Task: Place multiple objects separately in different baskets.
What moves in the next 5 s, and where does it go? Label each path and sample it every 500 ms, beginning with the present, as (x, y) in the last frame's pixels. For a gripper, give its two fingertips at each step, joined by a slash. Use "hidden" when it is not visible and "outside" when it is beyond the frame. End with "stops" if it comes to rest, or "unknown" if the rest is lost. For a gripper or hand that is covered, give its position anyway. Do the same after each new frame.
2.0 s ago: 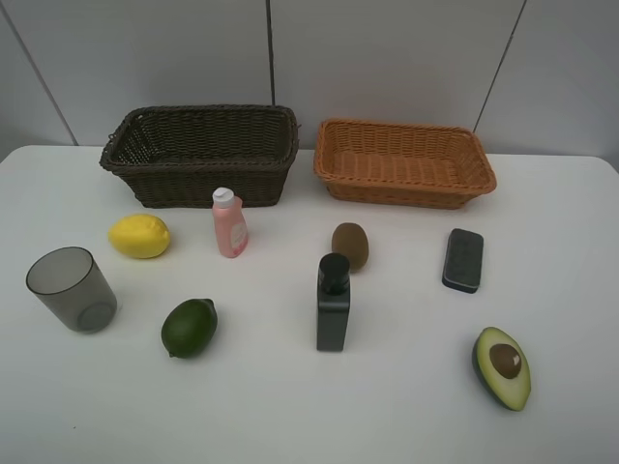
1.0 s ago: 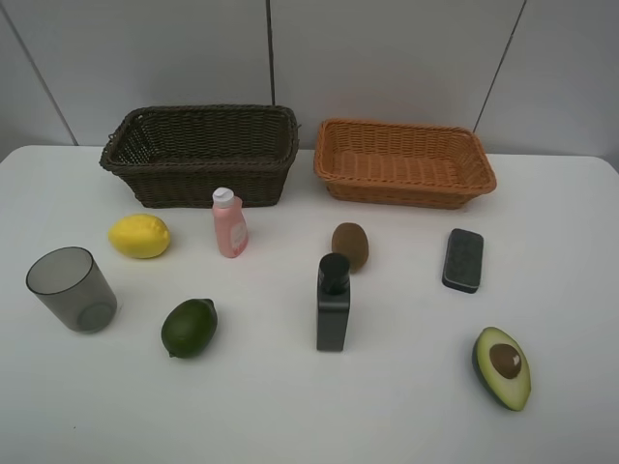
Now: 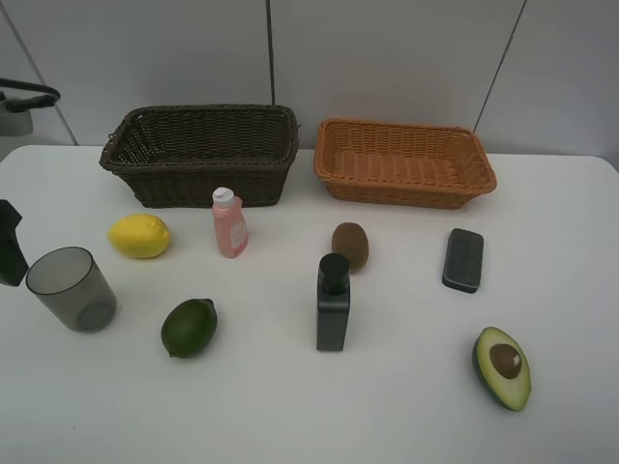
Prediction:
translucent grey cup: (72, 289) (72, 289) (72, 289) (72, 289) (72, 289) (72, 289) (72, 289) (72, 289) (88, 238) (108, 174) (128, 110)
left gripper: (0, 280)/(17, 284) (0, 277)/(50, 281) (0, 264)/(71, 270) (7, 257)/(82, 264) (18, 259)/(93, 265) (24, 271)/(97, 276) (27, 284)/(99, 290) (31, 298)/(102, 304) (51, 250)/(118, 253) (74, 186)/(136, 186) (98, 122)/(155, 119)

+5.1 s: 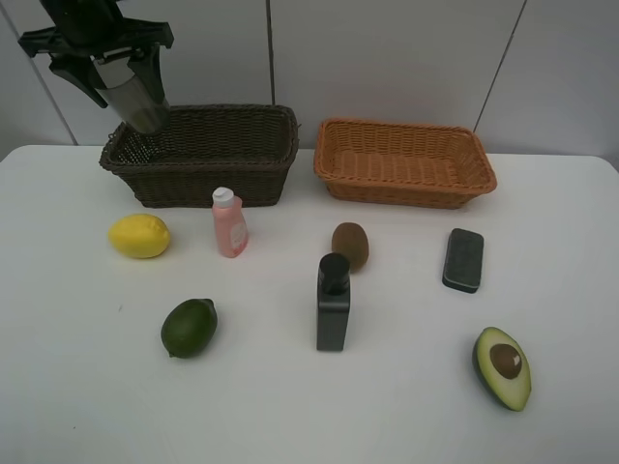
translucent grey cup: (133, 95) (157, 124) (158, 137) (164, 142) stops
pink bottle with white cap: (229, 223) (229, 223) (229, 223) (229, 223) (229, 223) (229, 223) (225, 222) (217, 220) (214, 149) (216, 108) (225, 122)
left gripper: (103, 106)/(160, 102) (131, 126)/(177, 125) (124, 127)/(174, 123) (112, 99)/(171, 87) (155, 151)/(215, 149) (183, 193)/(242, 204) (194, 216)/(239, 227) (199, 223)/(225, 229) (199, 154)/(223, 157) (195, 112)/(223, 114) (187, 124)/(226, 127)

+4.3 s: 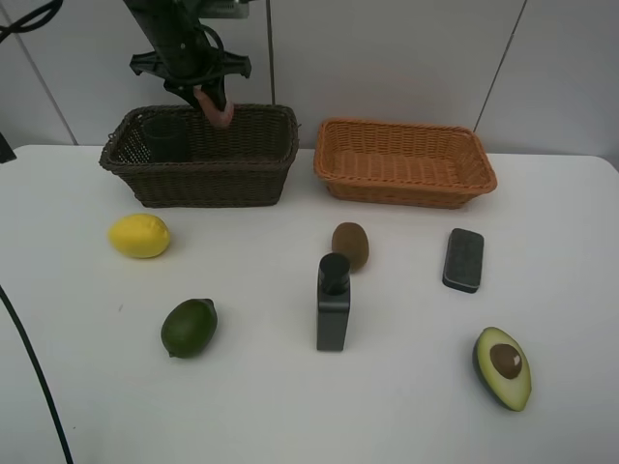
pink bottle with white cap: (213, 102) (222, 117) (231, 131) (238, 142) stops
left gripper: (198, 108)/(221, 109) (190, 120)/(225, 122) (182, 132)/(228, 135) (172, 146)/(225, 151) (154, 173)/(195, 183) (135, 199)/(164, 214) (124, 215)/(146, 233) (123, 216)/(145, 234) (123, 216)/(144, 235) (125, 224)/(146, 242) (132, 240)/(157, 265)

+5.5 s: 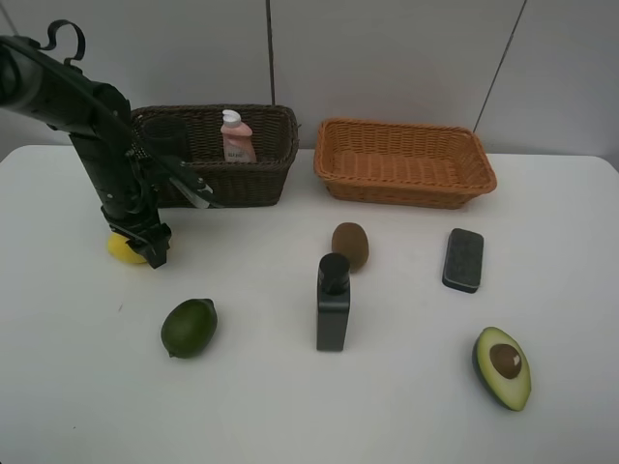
yellow lemon: (136, 242) (136, 226) (175, 120) (207, 90) (288, 95) (336, 129) (355, 143) (372, 154) (386, 163) stops
left gripper: (131, 240)/(158, 267) (119, 220)/(164, 247) (157, 117)/(205, 130) (190, 85)/(236, 91) (274, 92)/(308, 94) (324, 131)/(352, 134) (310, 144)/(347, 151) (289, 154)/(336, 164) (256, 170)/(313, 183) (170, 255)/(232, 279) (143, 317)/(199, 346)

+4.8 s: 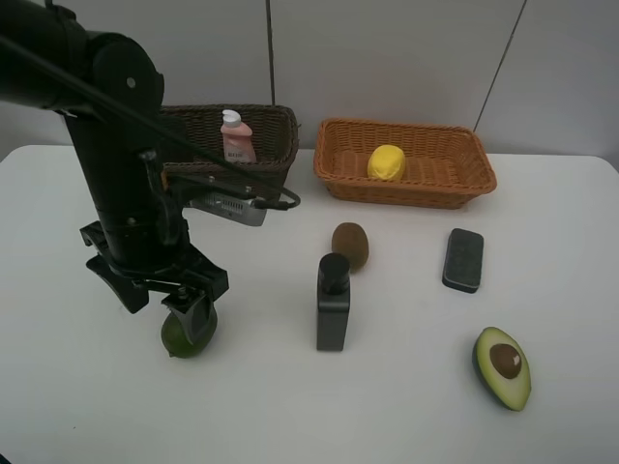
dark green lime: (189, 328) (189, 328) (186, 329) (229, 253) (316, 145) (353, 139) (349, 156) stops
left gripper: (134, 312)/(193, 342) (155, 324)/(208, 353) (161, 333)/(206, 361) (206, 259)/(249, 282) (296, 151)/(338, 162) (337, 129)/(381, 135) (325, 120)/(374, 125) (272, 81)/(327, 83) (192, 46)/(251, 46) outside outside

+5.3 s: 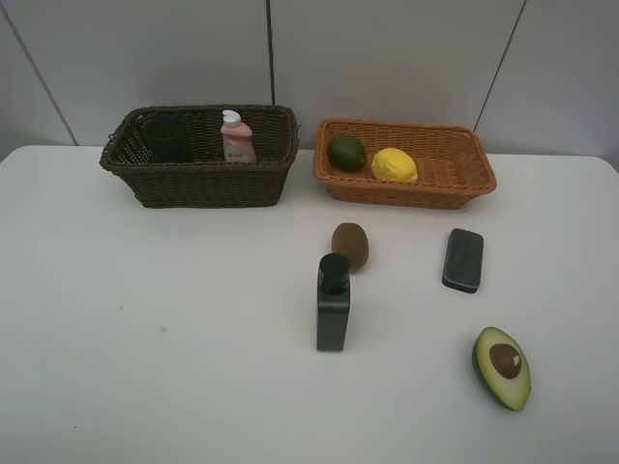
black board eraser: (463, 260) (463, 260) (463, 260) (463, 260) (463, 260) (463, 260) (463, 260) (463, 260) (463, 260) (464, 257) (470, 238)
right gripper: outside outside outside outside outside outside (446, 249)/(511, 261) (433, 262)/(496, 264) (435, 268)/(493, 267) (442, 267)/(483, 267) (447, 246)/(489, 245)

